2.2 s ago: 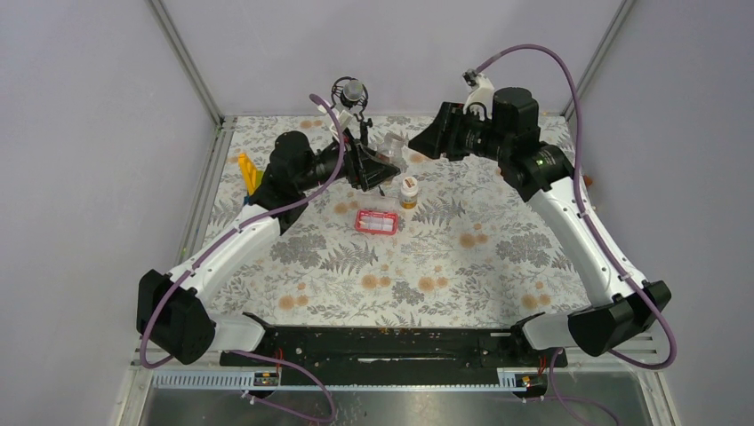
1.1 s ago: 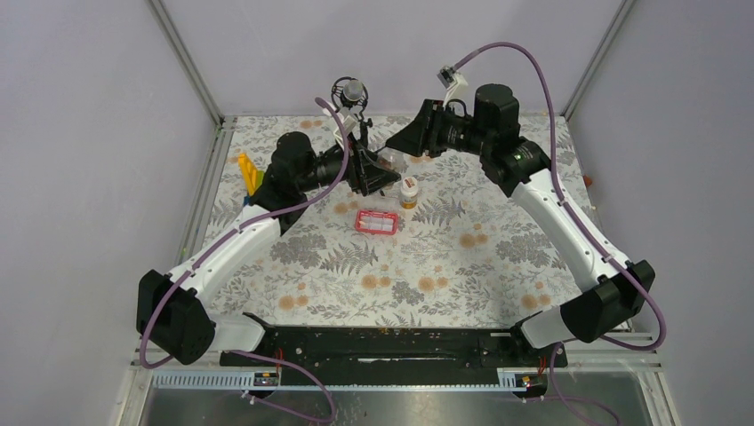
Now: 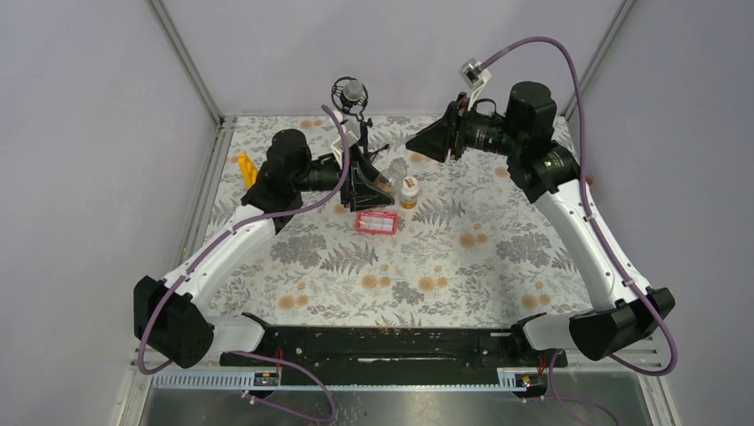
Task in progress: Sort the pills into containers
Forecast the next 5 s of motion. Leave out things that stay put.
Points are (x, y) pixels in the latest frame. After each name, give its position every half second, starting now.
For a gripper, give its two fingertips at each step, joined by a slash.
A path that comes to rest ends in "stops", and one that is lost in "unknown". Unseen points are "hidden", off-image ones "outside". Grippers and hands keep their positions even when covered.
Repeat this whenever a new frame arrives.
clear pill bottle: (390, 178) (380, 193) (377, 208) hidden hidden (361, 231) stops
robot's left gripper: (392, 184)/(395, 198) (362, 199)/(373, 209) (359, 221)/(372, 231) (359, 234)/(371, 243) (360, 231)/(372, 240) stops
robot's right gripper: (407, 143)/(415, 136) (451, 209)/(465, 212) (453, 220)/(467, 223) (447, 223)/(465, 226) (444, 216)/(468, 221) (449, 218)/(474, 223) stops

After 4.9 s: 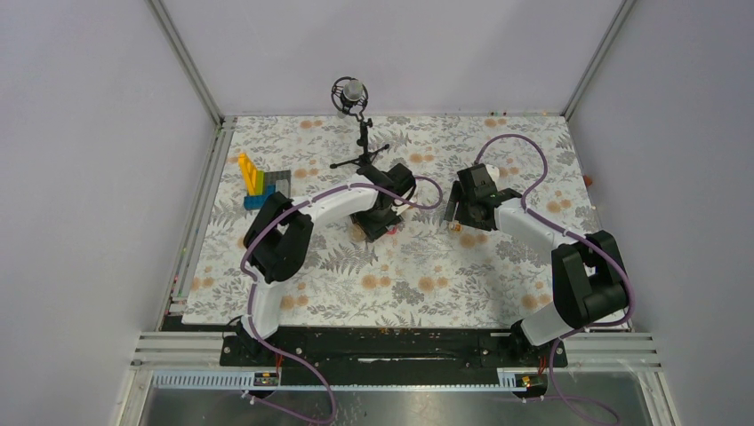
clear pill bottle: (363, 231) (363, 231) (360, 231) (357, 221) (348, 194) (339, 167) (340, 151) (358, 154) (369, 161) (377, 169) (381, 177)
robot's left gripper: (357, 226)/(367, 240) (357, 227)/(367, 240) (357, 222)/(368, 235) (360, 217)/(372, 230) (359, 205)/(372, 218) (345, 165)/(362, 178) (335, 144)/(353, 153) (358, 154)/(374, 164) (368, 161)/(383, 171) (376, 167)/(389, 180) (386, 177)/(395, 194)
robot's right gripper: (451, 217)/(475, 223) (451, 217)/(475, 223) (451, 217)/(475, 223) (448, 217)/(475, 224) (442, 221)/(470, 227) (442, 224)/(469, 230) (443, 225)/(465, 229) (447, 227)/(467, 229) (450, 226)/(463, 228) (422, 169)/(434, 170) (404, 173)/(411, 171)

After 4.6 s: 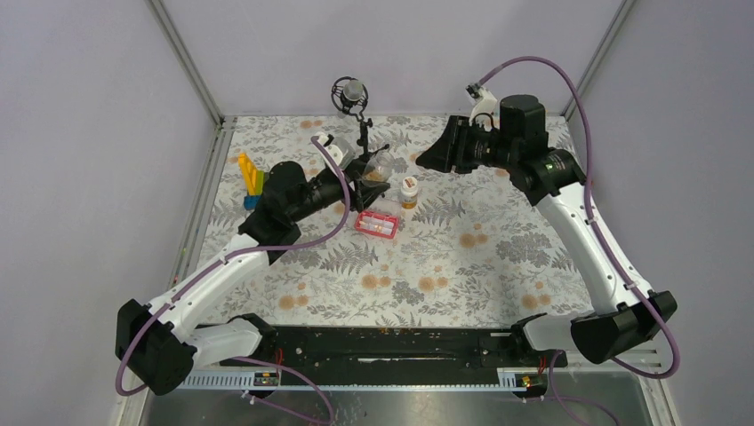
clear pill bottle: (377, 169) (382, 180) (387, 191) (391, 202) (393, 211) (397, 208) (397, 199) (396, 189) stops
robot's left gripper: (377, 169)/(389, 183) (386, 179)/(395, 197) (390, 186)/(397, 204) (395, 198)/(399, 217) (397, 207)/(401, 224) (399, 203)/(405, 219) (396, 195)/(404, 211) stops
robot's right gripper: (417, 161)/(428, 160) (401, 178)/(408, 175) (398, 181)/(407, 177) (403, 196)/(410, 190) (403, 204)/(410, 197) (399, 199)/(407, 192) (396, 187)/(408, 187) (386, 173)/(411, 177) (401, 158)/(423, 161) (401, 171)/(412, 165) (399, 175)/(411, 167)

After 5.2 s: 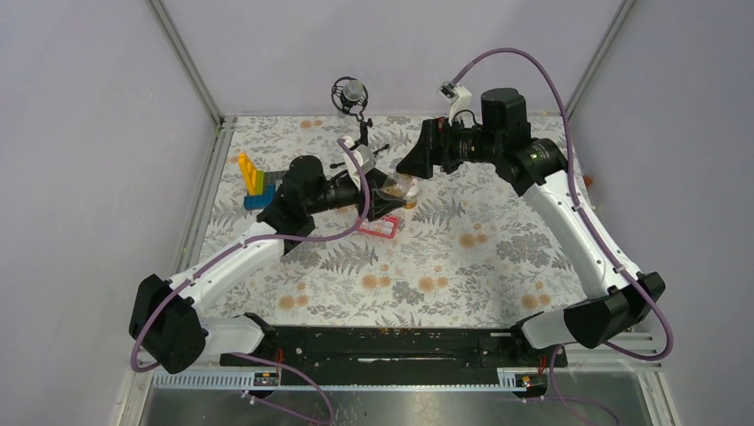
robot's right gripper: (397, 168)/(417, 160) (393, 174)/(411, 165) (397, 157)/(422, 153) (401, 164)/(419, 155) (398, 185)/(409, 170) (392, 165)/(418, 155) (402, 169)/(419, 157) (403, 180)/(415, 168) (398, 161)/(422, 151) (403, 182)/(415, 166) (398, 175)/(411, 167)

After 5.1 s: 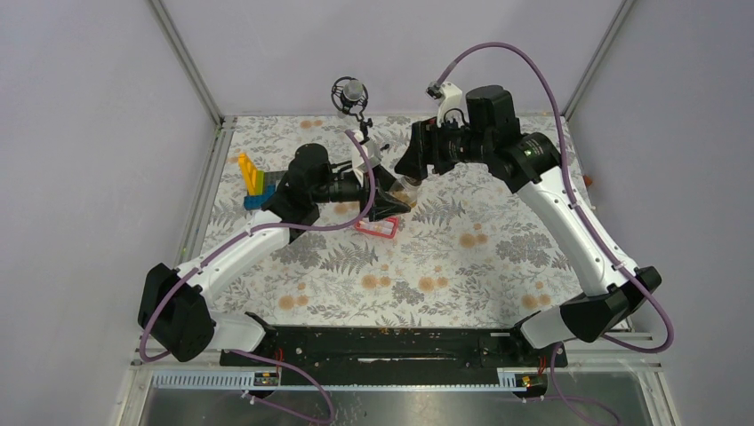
robot's right gripper: (396, 168)/(415, 160) (404, 191)/(417, 174) (398, 184)/(407, 175) (389, 169)/(416, 161) (404, 193)/(419, 170) (403, 198)/(414, 178) (404, 194)/(410, 182) (391, 171)/(407, 170) (402, 167)/(420, 157) (401, 183)/(414, 169) (399, 186)/(407, 177)

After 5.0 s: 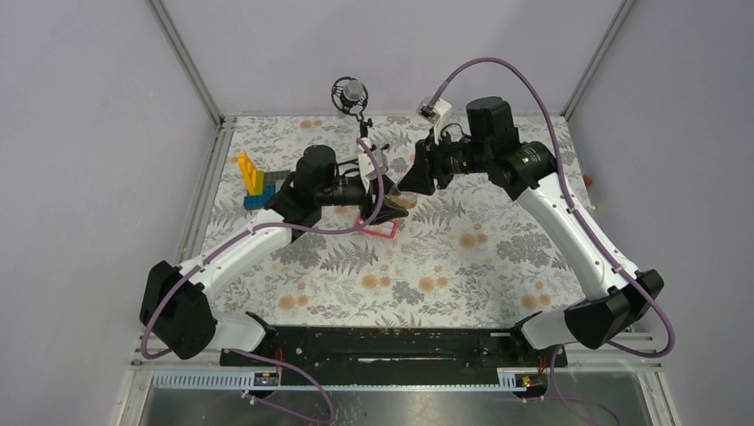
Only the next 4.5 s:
clear pill bottle: (402, 198) (399, 193) (398, 191) (406, 189) (457, 207) (457, 210) stops
robot's left gripper: (405, 194)/(409, 211) (401, 187)/(407, 204) (402, 181)/(408, 199) (396, 171)/(410, 202) (347, 173)/(374, 183) (319, 207)/(342, 199) (323, 219)/(336, 212) (340, 239)/(348, 236) (351, 238)/(358, 236) (358, 239)/(364, 237)
robot's right gripper: (399, 186)/(407, 177) (394, 167)/(408, 165) (385, 177)/(412, 168) (395, 177)/(414, 173) (453, 206)/(472, 208) (449, 209)/(467, 212) (440, 172)/(460, 174) (391, 185)/(399, 184) (382, 182)/(390, 181) (379, 196)/(386, 194)

